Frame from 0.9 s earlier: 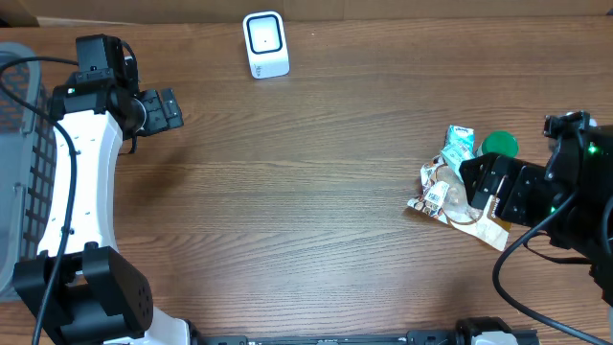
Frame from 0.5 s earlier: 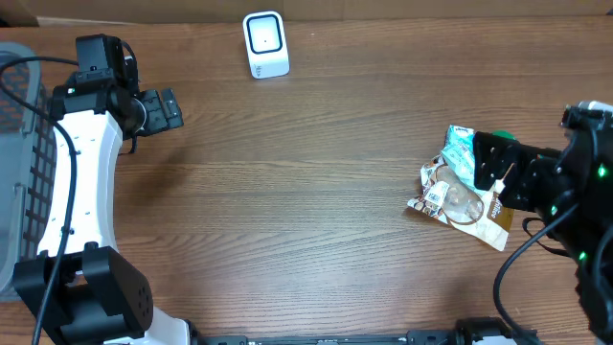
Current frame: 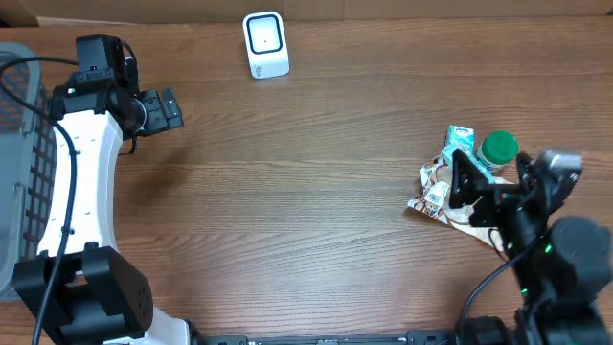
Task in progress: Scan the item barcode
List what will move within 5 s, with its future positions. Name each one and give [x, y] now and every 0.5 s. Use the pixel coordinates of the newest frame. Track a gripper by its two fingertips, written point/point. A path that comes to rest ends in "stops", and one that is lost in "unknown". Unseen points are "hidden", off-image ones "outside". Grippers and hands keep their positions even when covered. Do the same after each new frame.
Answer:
robot's left gripper: [125, 130]/[173, 115] [125, 130]/[173, 115] [125, 130]/[173, 115] [125, 130]/[173, 115] [125, 130]/[173, 115] [125, 130]/[173, 115] [125, 130]/[173, 115] [111, 128]/[169, 114] [130, 159]/[193, 163] [152, 193]/[208, 199] [151, 200]/[206, 204]
robot's right gripper: [457, 161]/[514, 160] [442, 181]/[494, 176] [434, 190]/[484, 183] [426, 197]/[474, 190] [423, 199]/[469, 191] stops

